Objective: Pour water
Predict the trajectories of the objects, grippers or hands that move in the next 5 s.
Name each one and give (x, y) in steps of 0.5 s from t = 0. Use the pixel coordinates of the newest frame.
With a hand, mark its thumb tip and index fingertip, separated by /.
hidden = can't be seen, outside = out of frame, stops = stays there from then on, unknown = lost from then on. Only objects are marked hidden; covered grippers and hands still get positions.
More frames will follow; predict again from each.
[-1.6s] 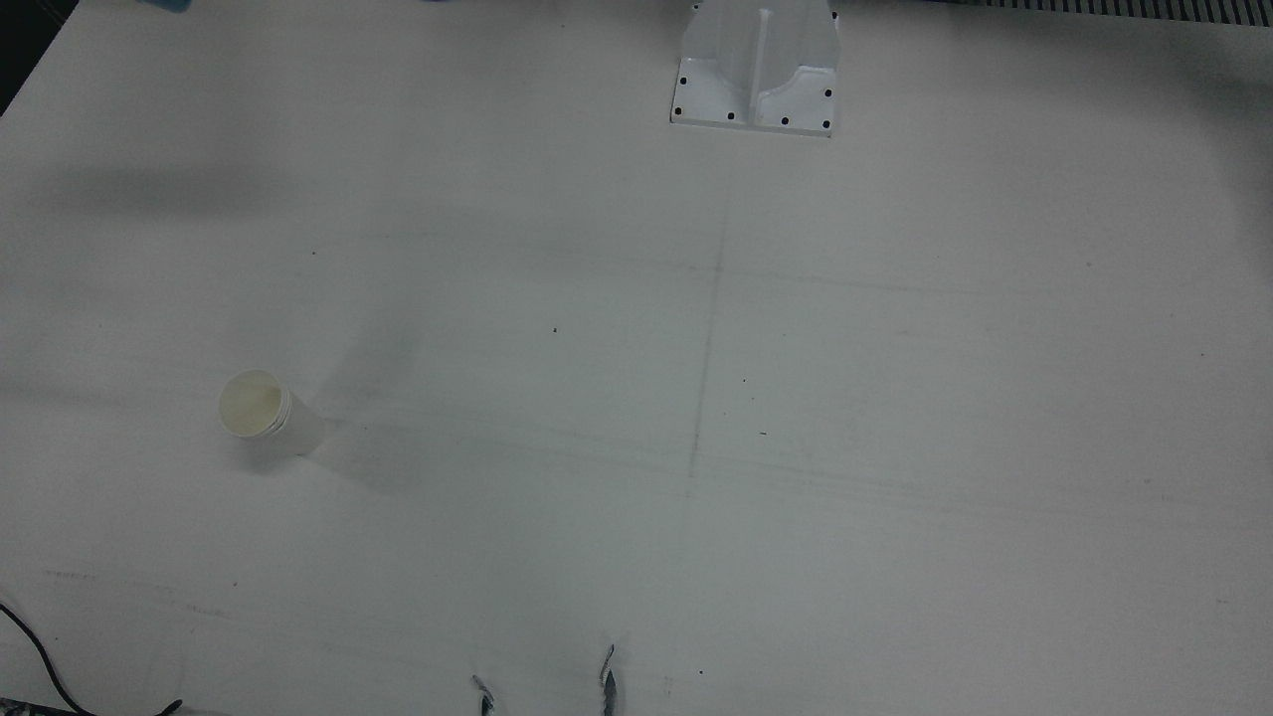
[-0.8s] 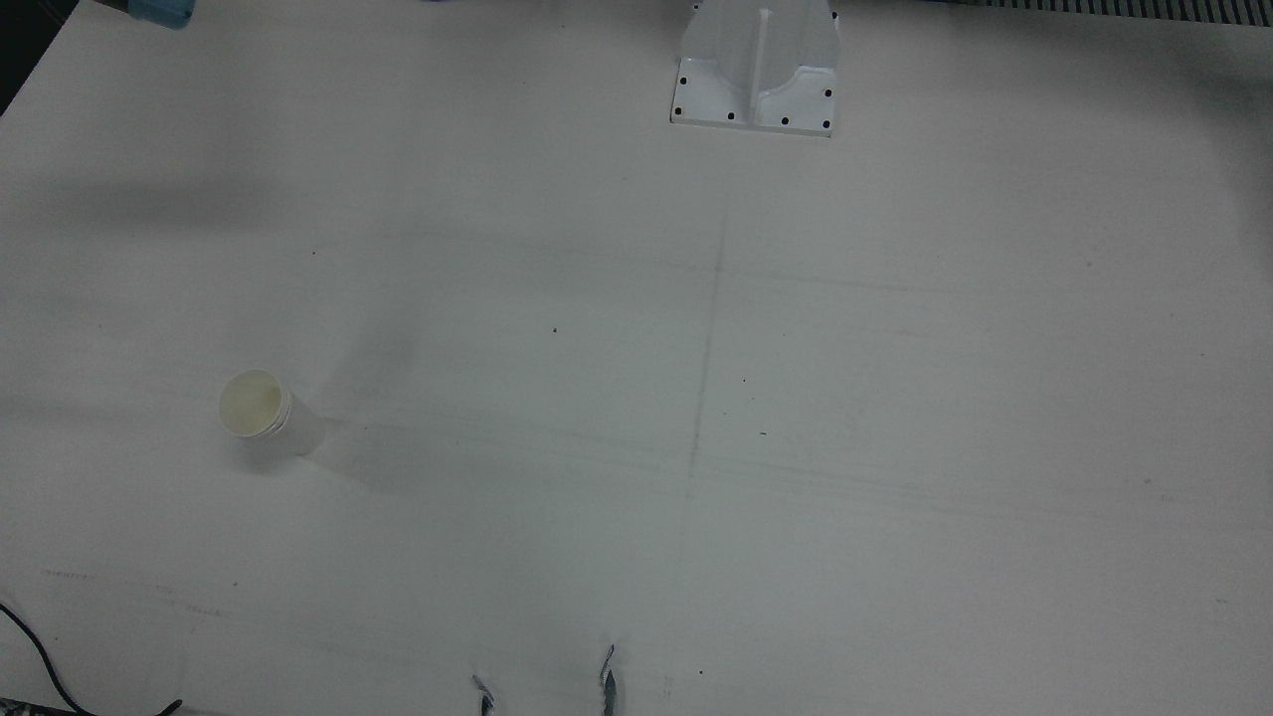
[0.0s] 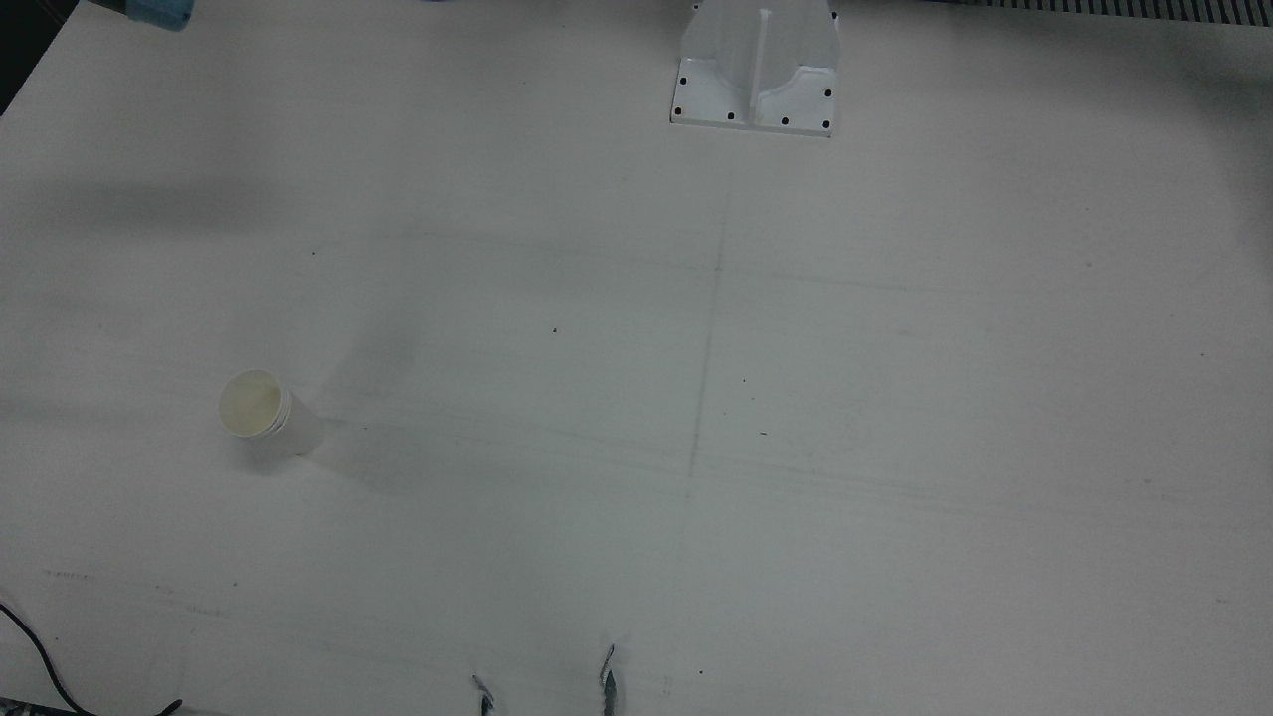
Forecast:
left robot hand: outside outside outside outside outside (222, 327)/(87, 477) (274, 337)/(152, 481) (321, 347)/(212, 485) (330, 351)/(236, 478) (339, 355)/(260, 472) (330, 368)/(263, 460)

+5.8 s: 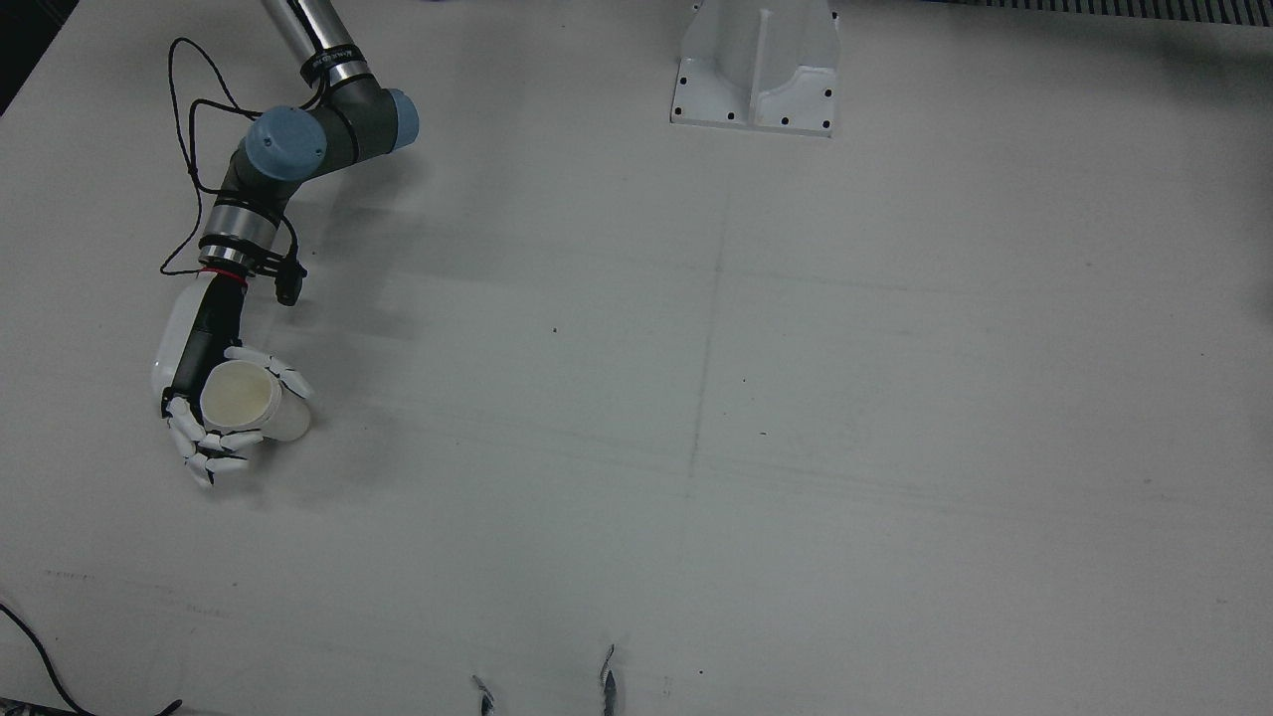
white paper cup: (253, 402) (212, 402) (171, 402) (132, 401) (171, 358) (211, 316) (305, 283) (456, 260) (606, 237) (505, 246) (318, 266)
off-white mug: hidden hidden hidden (1232, 571) (1037, 487) (842, 403) (736, 351) (719, 332) (702, 313) (830, 383) (1007, 484)
left robot hand: (310, 394)/(261, 436) (266, 396)/(218, 438) (221, 398)/(175, 441) (178, 399)/(134, 443) (231, 361)/(183, 404) (284, 323)/(232, 366) (382, 294)/(334, 333) (525, 272)/(491, 308) (669, 250)/(648, 283) (570, 263)/(539, 295) (387, 287)/(339, 319)
right robot hand: outside outside outside (1175, 537)/(1202, 601) (1016, 451)/(1000, 509) (858, 366)/(798, 416) (768, 316)/(687, 364) (750, 303)/(669, 350) (731, 290)/(651, 337) (844, 347)/(776, 408) (1001, 429)/(951, 507)

